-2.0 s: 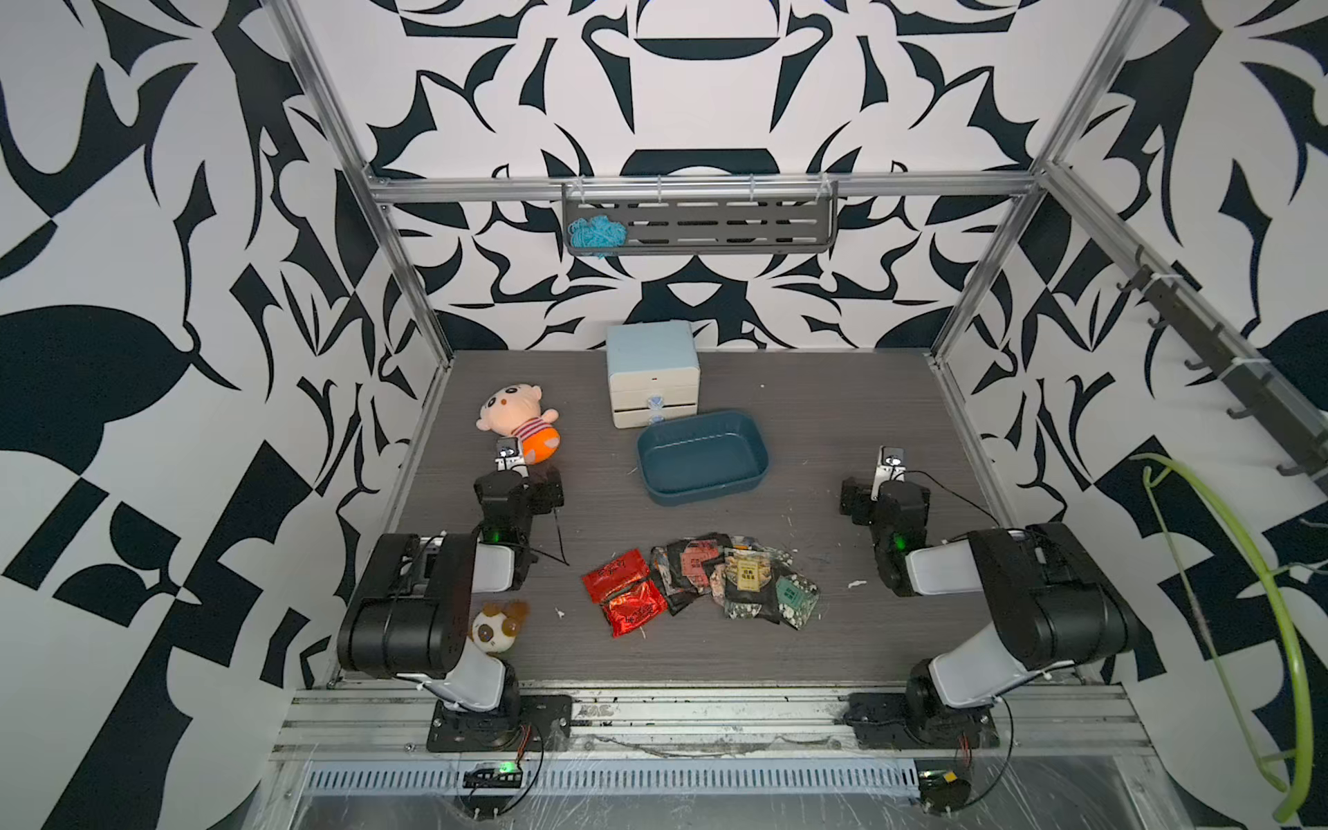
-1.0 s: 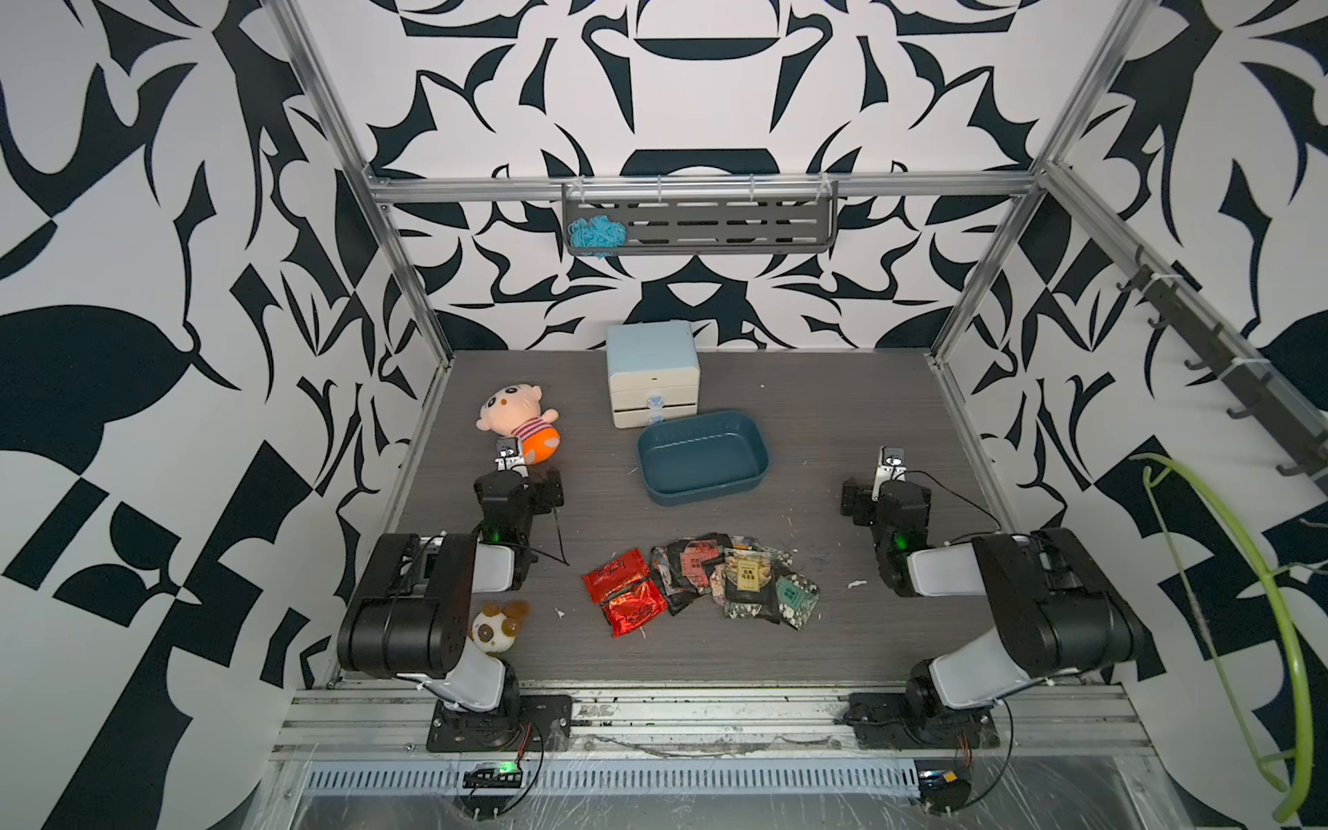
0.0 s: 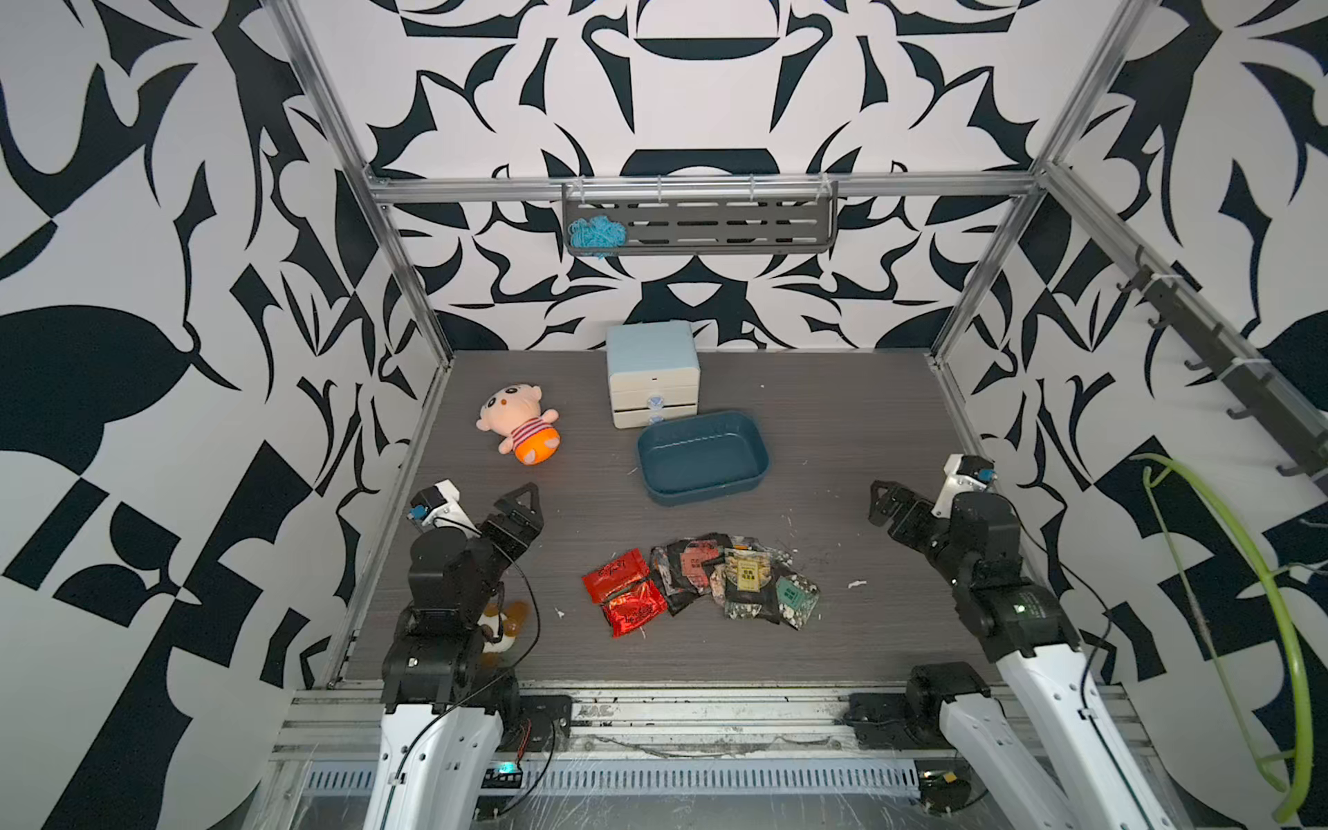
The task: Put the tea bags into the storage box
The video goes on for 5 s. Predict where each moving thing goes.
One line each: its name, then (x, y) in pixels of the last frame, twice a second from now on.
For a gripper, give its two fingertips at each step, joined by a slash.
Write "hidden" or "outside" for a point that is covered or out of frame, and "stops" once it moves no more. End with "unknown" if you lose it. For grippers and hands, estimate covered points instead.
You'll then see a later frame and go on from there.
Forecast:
black tea bag with yellow label: (749, 575) (749, 575) (749, 575) (749, 575) (749, 575) (749, 571) (749, 571) (751, 569) (754, 567) (732, 512) (717, 448)
left gripper: (529, 483)/(542, 517) (602, 507)/(609, 537) (674, 531)/(677, 558) (728, 546)/(728, 573) (733, 553)/(732, 578) (736, 556)/(734, 579) (740, 559)/(738, 577) (744, 564)/(742, 574) (747, 563)/(744, 571) (726, 504)/(724, 513) (717, 433)/(715, 441)
right gripper: (876, 481)/(869, 517) (845, 513)/(842, 545) (813, 544)/(814, 574) (780, 558)/(784, 587) (773, 563)/(779, 591) (769, 568)/(776, 593) (768, 569)/(776, 593) (768, 569)/(776, 593) (776, 557)/(783, 585) (798, 547)/(806, 582) (815, 543)/(823, 583)

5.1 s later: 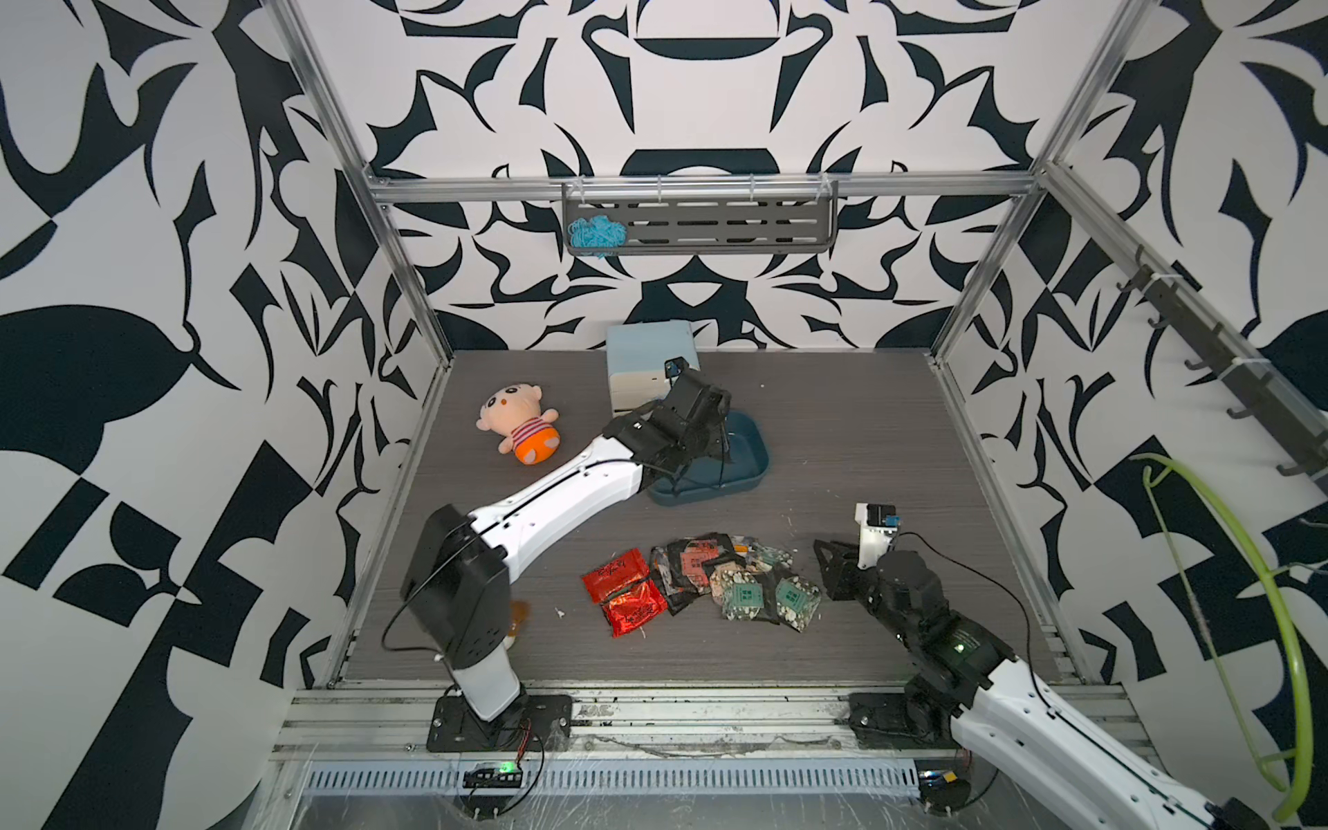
black tea bag with yellow label: (718, 440) (726, 450) (726, 461) stops
left gripper: (720, 423)/(718, 432) (733, 436)/(726, 442) (739, 446)/(726, 454) (741, 446)/(717, 456) (712, 434)/(697, 454) (714, 533)/(709, 563) (729, 561)/(721, 588) (738, 568)/(730, 595) (743, 570)/(734, 596) stops
right gripper: (816, 544)/(824, 583) (816, 544)/(824, 583) (811, 552)/(820, 589) (807, 556)/(816, 593) (801, 558)/(811, 596) (787, 574)/(800, 605) (763, 583)/(776, 612) stops

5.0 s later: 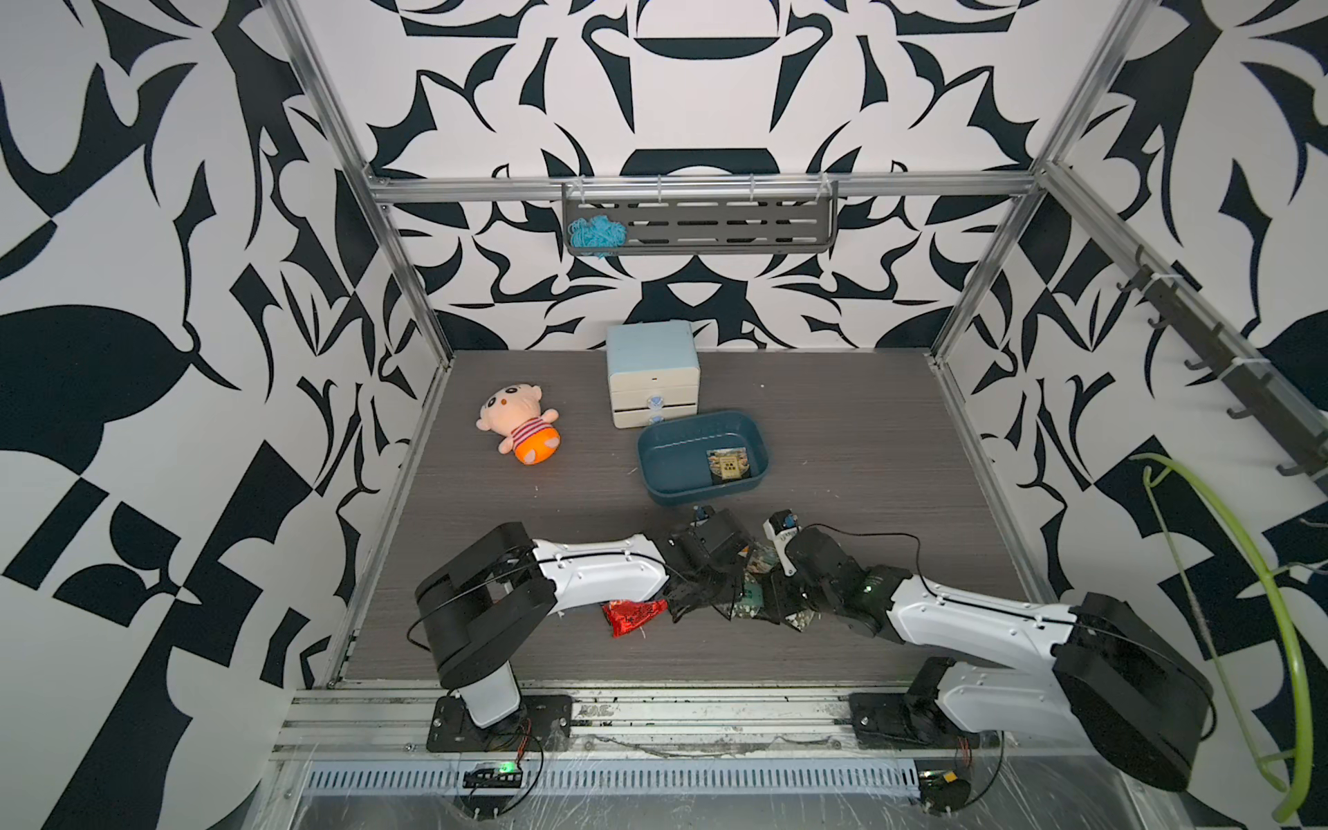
black tea bag with green label: (747, 593) (749, 593) (753, 589) hidden hidden hidden (694, 460) (693, 470) stops
left gripper: (745, 581)/(741, 589) (745, 579)/(741, 587) (747, 575)/(743, 583) (729, 521)/(725, 529) (712, 466)/(708, 475) (702, 435)/(697, 443) (703, 444)/(693, 451) (697, 447)/(680, 460) (693, 463)/(679, 484) (708, 521)/(699, 547) (730, 552)/(722, 581)
right gripper: (761, 583)/(770, 610) (764, 583)/(772, 610) (768, 577)/(776, 606) (782, 570)/(790, 604) (796, 564)/(803, 601) (805, 560)/(811, 600) (804, 561)/(811, 601) (803, 563)/(810, 602) (802, 565)/(808, 602) stops

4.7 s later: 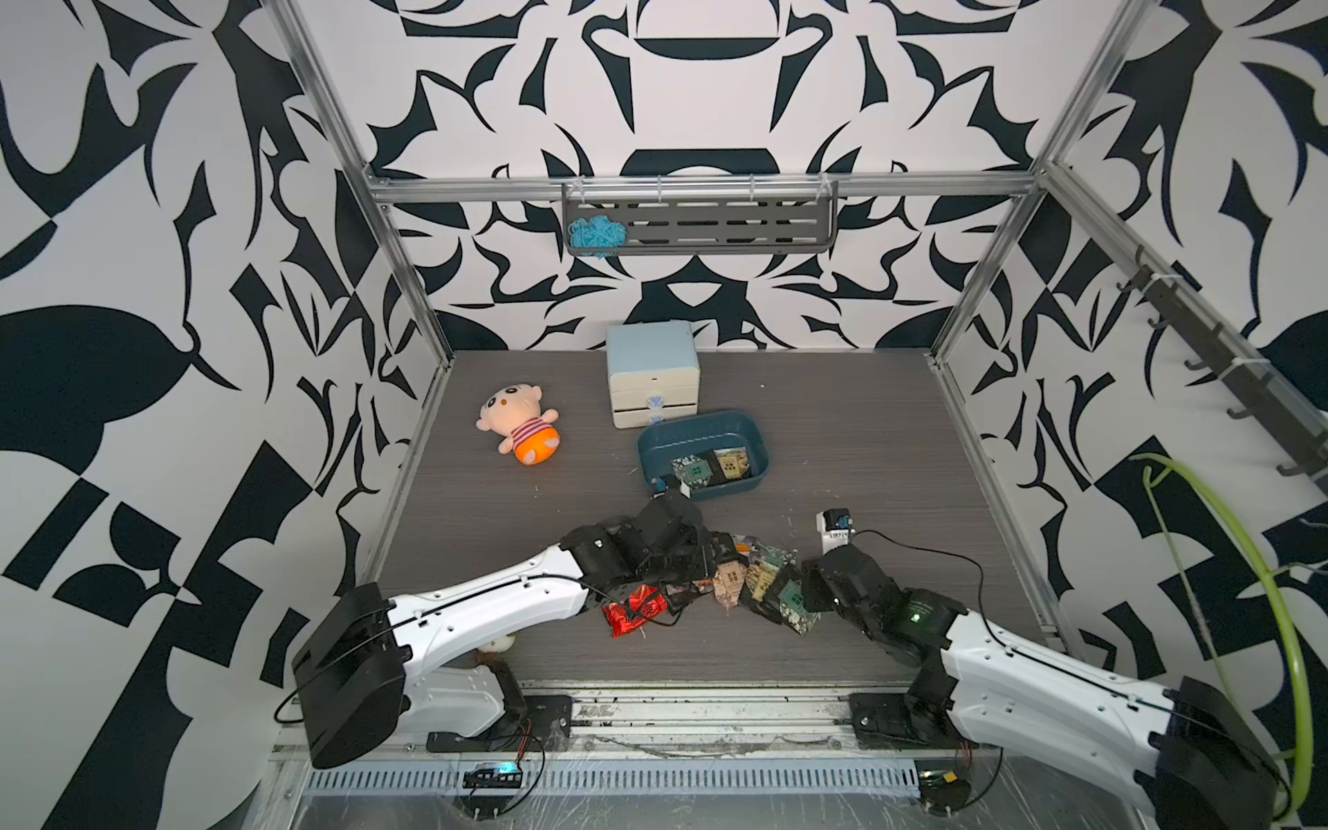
black tea bag with green label: (793, 602) (793, 602) (793, 602) (793, 602) (793, 602) (793, 602) (791, 597) (789, 591) (764, 550) (734, 501) (703, 453)
left gripper: (714, 544)/(708, 573) (740, 557)/(732, 586) (767, 570)/(757, 599) (775, 575)/(765, 602) (779, 578)/(770, 603) (782, 583)/(775, 603) (784, 585)/(779, 595) (786, 580)/(782, 588) (762, 539)/(757, 547) (730, 489)/(726, 497) (699, 438)/(695, 447)
right gripper: (799, 569)/(805, 602) (799, 576)/(804, 606) (799, 584)/(803, 609) (799, 585)/(803, 610) (799, 585)/(803, 610) (799, 585)/(803, 610) (799, 585)/(803, 610) (797, 582)/(801, 608) (806, 564)/(808, 594) (817, 543)/(817, 576) (828, 522)/(827, 558)

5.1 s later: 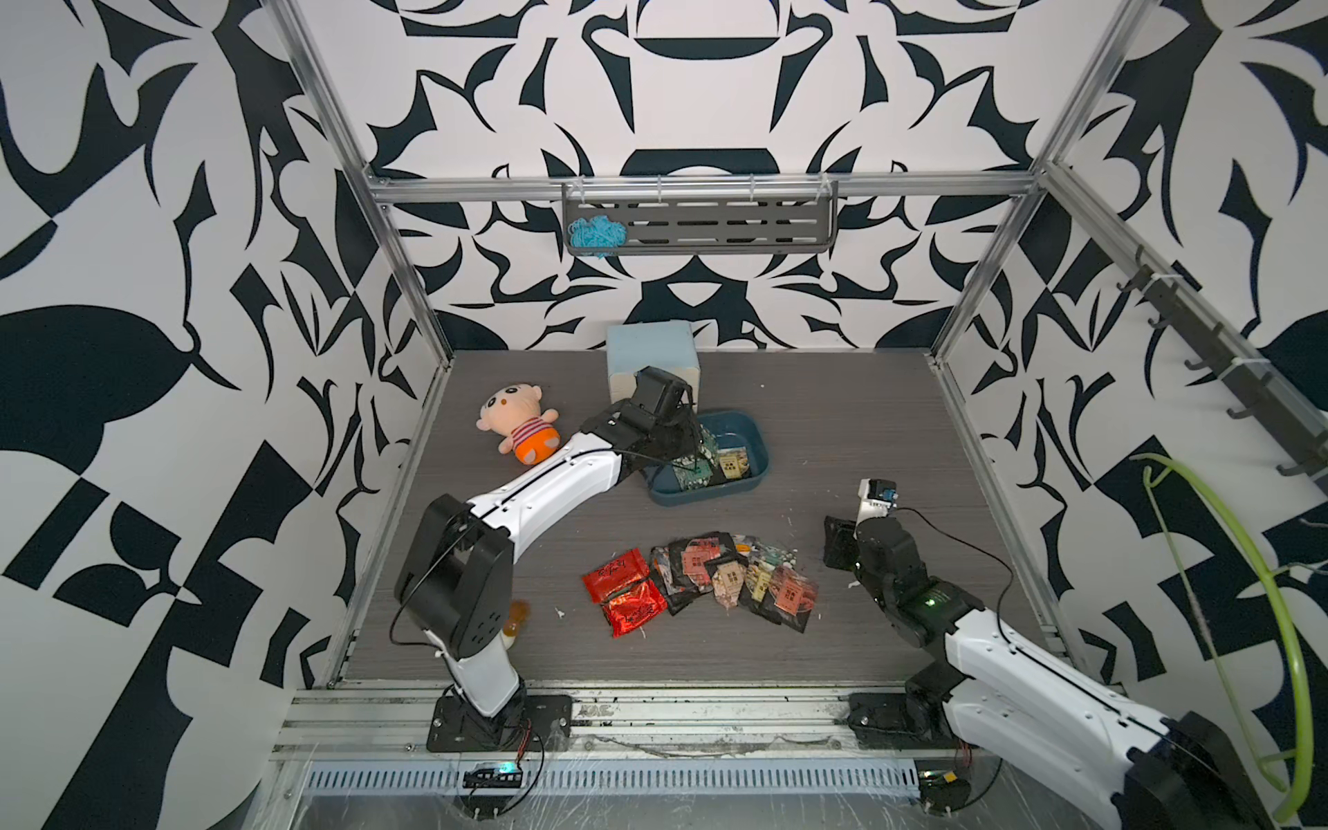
left gripper: (697, 430)/(693, 438) (689, 434)/(682, 450) (681, 439)/(671, 462) (689, 469)/(681, 498) (694, 521)/(688, 551) (700, 554)/(696, 585) (718, 561)/(713, 590) (748, 567)/(742, 596) (767, 572)/(761, 601) (774, 576)/(768, 600) (776, 581)/(772, 596)
right gripper: (828, 519)/(826, 556) (821, 523)/(822, 560) (815, 527)/(818, 564) (811, 529)/(816, 566) (796, 524)/(801, 557) (790, 540)/(795, 572) (801, 576)/(804, 608) (807, 587)/(809, 617) stops

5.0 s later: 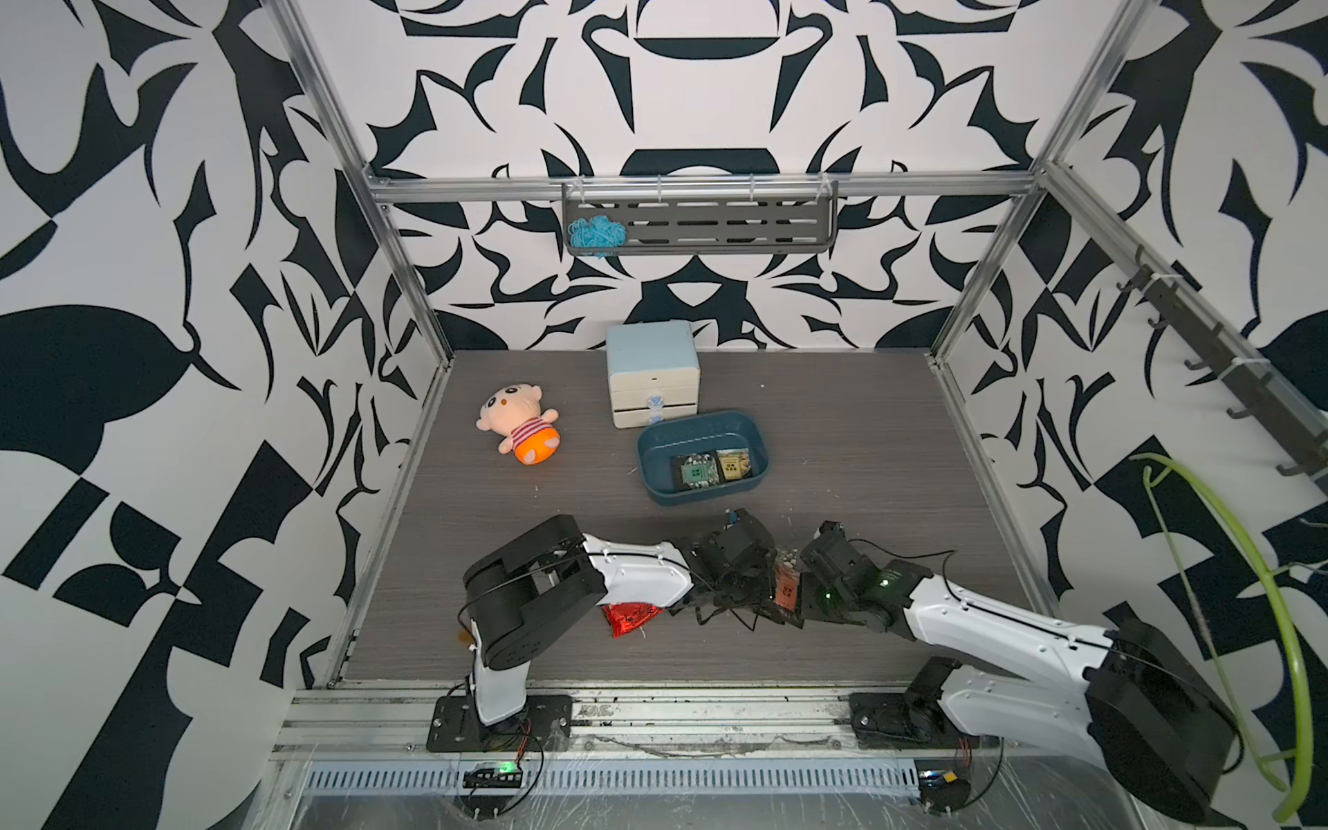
black tea bag with red label: (784, 596) (784, 596) (763, 562) (723, 488) (705, 466) (696, 465) stops
left gripper: (776, 581)/(772, 596) (772, 581)/(770, 590) (754, 555)/(751, 563) (721, 482)/(719, 490) (709, 455)/(704, 462) (705, 451)/(691, 461) (683, 455)/(670, 476) (652, 491)/(645, 520) (650, 533)/(647, 564) (667, 555)/(664, 586) (717, 553)/(711, 582)
right gripper: (801, 587)/(803, 614) (805, 560)/(809, 593) (804, 543)/(811, 575) (805, 530)/(813, 563) (802, 534)/(812, 565) (797, 538)/(807, 568) (793, 537)/(805, 567) (791, 533)/(805, 564) (783, 554)/(794, 585) (776, 574)/(784, 605) (776, 575)/(784, 606)

